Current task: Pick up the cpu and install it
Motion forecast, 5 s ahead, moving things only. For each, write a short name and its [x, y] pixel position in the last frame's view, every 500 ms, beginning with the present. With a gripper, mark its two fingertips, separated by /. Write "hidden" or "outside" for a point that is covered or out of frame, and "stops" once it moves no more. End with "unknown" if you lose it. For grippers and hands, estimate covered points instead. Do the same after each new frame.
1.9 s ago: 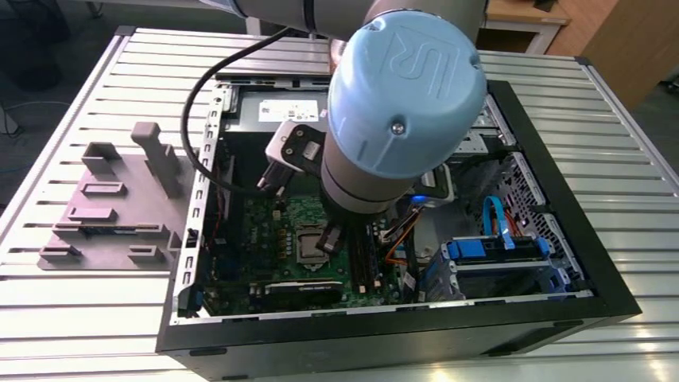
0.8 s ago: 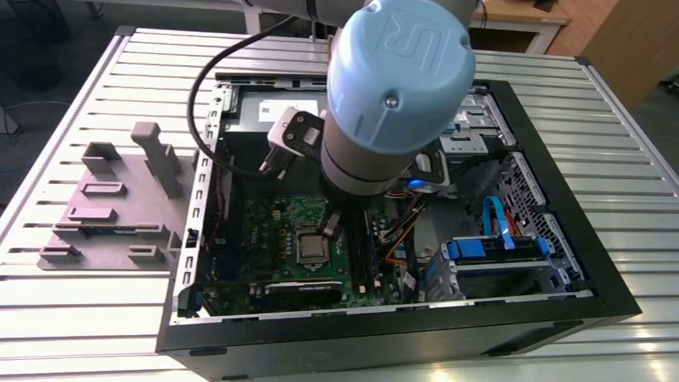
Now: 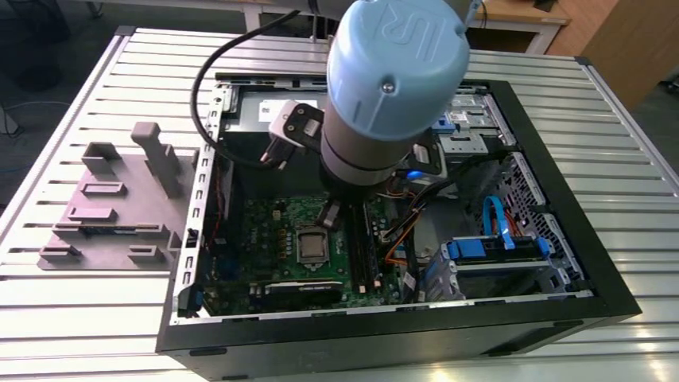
gripper: [345, 204]/[345, 205] [345, 203]/[345, 203] [345, 202]/[345, 203] [345, 201]/[345, 201] [345, 197]/[345, 198] [346, 201]/[345, 201] [346, 206]/[346, 206] [346, 206]/[346, 206] [344, 207]/[343, 208] [338, 214]/[337, 214] [337, 216]/[337, 217]

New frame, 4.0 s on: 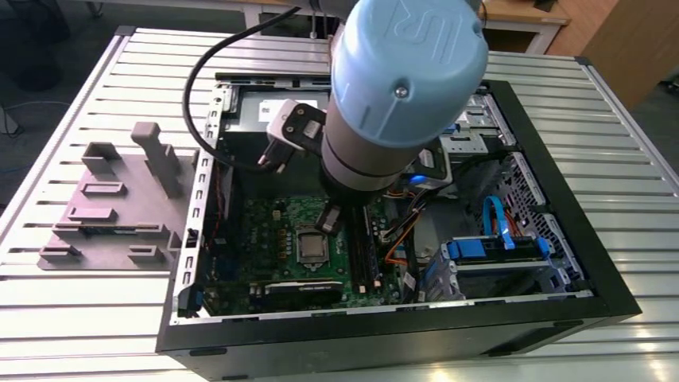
silver cpu chip: [330, 220] [328, 222] [326, 224] [323, 225] [321, 227] [318, 229] [317, 229] [317, 229] [317, 229] [317, 226] [317, 222]
gripper: [344, 207]/[343, 208] [338, 214]/[337, 214] [337, 216]/[337, 217] [337, 221]/[337, 222] [335, 222]/[334, 223] [333, 223]/[333, 224] [332, 223]/[332, 224] [332, 224]/[332, 224] [332, 224]/[332, 224] [333, 221]/[332, 222] [333, 216]/[333, 217]

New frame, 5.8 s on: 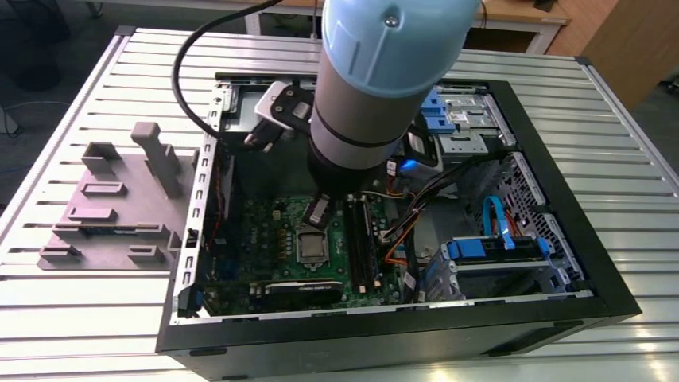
silver cpu chip: [317, 212] [317, 205] [317, 197] [317, 190] [317, 187] [317, 187] [317, 187] [317, 187] [317, 191] [317, 197] [317, 206]
gripper: [333, 207]/[332, 208] [332, 200]/[332, 200] [332, 193]/[332, 193] [332, 189]/[332, 189] [332, 188]/[331, 188] [331, 187]/[331, 187] [331, 186]/[331, 186] [331, 188]/[331, 188] [331, 191]/[331, 191] [331, 197]/[331, 197] [332, 204]/[332, 204]

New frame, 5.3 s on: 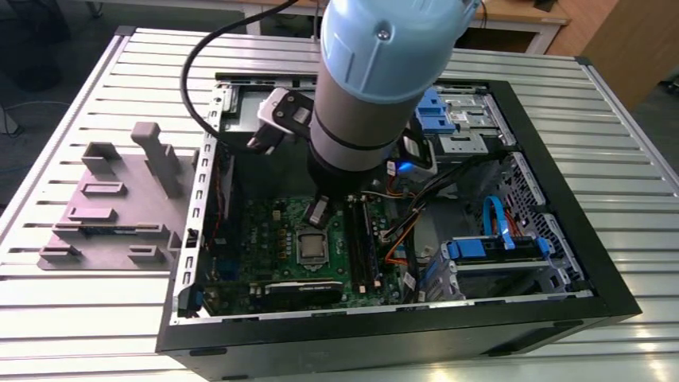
silver cpu chip: [317, 212] [317, 216] [317, 218] [316, 219] [315, 220] [314, 222] [312, 225] [312, 227] stops
gripper: [332, 209]/[332, 210] [332, 214]/[332, 214] [333, 214]/[333, 215] [334, 216]/[334, 216] [336, 218]/[335, 218] [335, 219]/[335, 219] [334, 222]/[333, 222] [334, 226]/[333, 226] stops

